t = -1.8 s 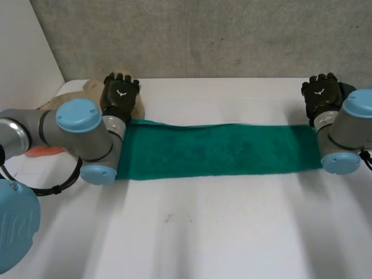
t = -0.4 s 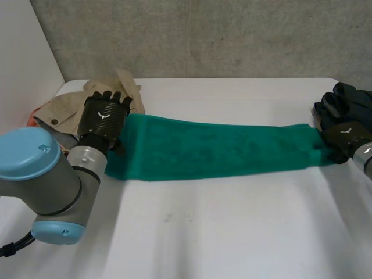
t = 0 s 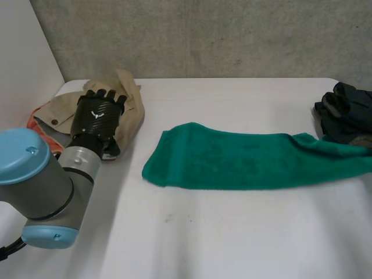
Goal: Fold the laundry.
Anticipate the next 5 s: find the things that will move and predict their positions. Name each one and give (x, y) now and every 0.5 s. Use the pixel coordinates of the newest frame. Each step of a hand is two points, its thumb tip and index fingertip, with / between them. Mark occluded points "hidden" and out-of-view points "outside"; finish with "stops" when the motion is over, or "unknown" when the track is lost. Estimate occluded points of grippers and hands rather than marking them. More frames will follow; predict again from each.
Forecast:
green towel: (250, 159) (199, 155) (202, 159) (202, 159) (200, 158) (199, 157) (199, 157) (200, 158) (200, 158) (214, 167) (215, 172)
left robot hand: (117, 154)/(123, 97) (106, 151)/(110, 88) (131, 139)/(140, 80) (158, 145)/(168, 107) (153, 140)/(160, 106) (145, 151)/(153, 113) (150, 158)/(159, 124) (148, 160)/(160, 127) (146, 176)/(163, 138) (142, 178)/(160, 134) (158, 150)/(171, 99)
right robot hand: outside (169, 137)/(155, 127) (234, 136)/(221, 84) (248, 168)/(237, 122) (255, 182)/(243, 138) (254, 183)/(242, 139) (252, 186)/(240, 142) (254, 188)/(242, 145) (255, 184)/(244, 149) (253, 164)/(237, 136) (238, 150)/(223, 104)

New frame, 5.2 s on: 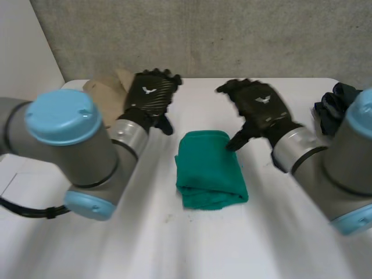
green towel: (209, 171) (209, 171) (210, 166) (212, 161) (213, 156) (272, 128) (331, 100) (356, 92) (356, 97) stops
left robot hand: (170, 133)/(180, 79) (188, 187)/(195, 142) (193, 183)/(210, 136) (197, 178)/(225, 130) (202, 173)/(240, 123) (196, 167)/(233, 115) (191, 161)/(227, 108) (189, 159)/(223, 106) (189, 158)/(223, 105) (172, 130)/(200, 72) (141, 124)/(157, 75)
right robot hand: (229, 148)/(217, 90) (230, 185)/(220, 144) (228, 183)/(215, 145) (226, 180)/(211, 145) (223, 178)/(207, 146) outside outside outside outside outside outside

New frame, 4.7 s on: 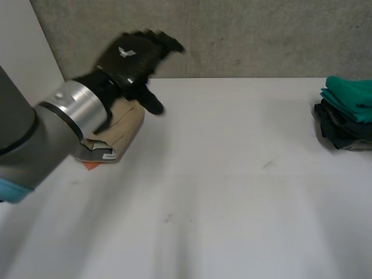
khaki shorts: (97, 116) (97, 117) (134, 130) (196, 157) (207, 167) (207, 167) (210, 145) (211, 149) (214, 159) (218, 157) (213, 103)
left robot hand: (161, 112)/(184, 51) (127, 131)/(140, 92) (170, 138)/(178, 96) (221, 128)/(234, 65) (128, 132)/(146, 84) (121, 137)/(131, 110) (117, 90)/(124, 56) (140, 103)/(148, 63) (150, 133)/(159, 94) (153, 142)/(162, 103) (145, 70)/(153, 30)
right robot hand: outside outside (292, 167)/(280, 114) (301, 169)/(290, 116) (251, 204)/(230, 150) (179, 236)/(155, 191) (224, 150)/(211, 100) (283, 103)/(277, 73) (290, 112)/(285, 78) (283, 113)/(280, 72) (274, 57)/(277, 26)

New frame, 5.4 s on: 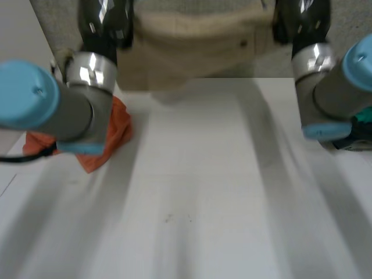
khaki shorts: (195, 48) (205, 92) (215, 137) (224, 172) (224, 171) (224, 171) (228, 163) (231, 155) (240, 157) (248, 160) (223, 164)
left robot hand: (128, 45)/(131, 9) (140, 86)/(150, 49) (152, 126)/(168, 89) (162, 159)/(182, 123) (162, 166)/(180, 133) (162, 172)/(177, 144) (169, 140)/(184, 101) (175, 108)/(191, 58) (165, 134)/(181, 80) (156, 160)/(171, 102) (152, 140)/(163, 80)
right robot hand: (277, 40)/(277, 9) (284, 95)/(277, 65) (291, 150)/(278, 121) (297, 195)/(278, 166) (297, 194)/(277, 163) (298, 193)/(276, 160) (298, 164)/(284, 123) (299, 135)/(292, 87) (320, 148)/(309, 109) (342, 160)/(327, 131) (214, 180)/(194, 155)

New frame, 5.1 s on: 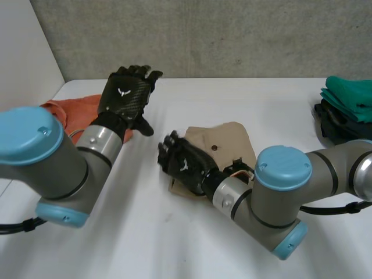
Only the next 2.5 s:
khaki shorts: (217, 164) (217, 165) (217, 166) (217, 166) (216, 156) (261, 86)
left robot hand: (151, 134)/(162, 73) (184, 159)/(196, 108) (197, 163)/(222, 110) (200, 163)/(243, 101) (201, 172)/(251, 109) (196, 164)/(243, 101)
right robot hand: (181, 185)/(160, 160) (232, 164)/(223, 116) (247, 170)/(236, 123) (236, 190)/(221, 138) (227, 183)/(213, 144) (278, 90)/(268, 60)

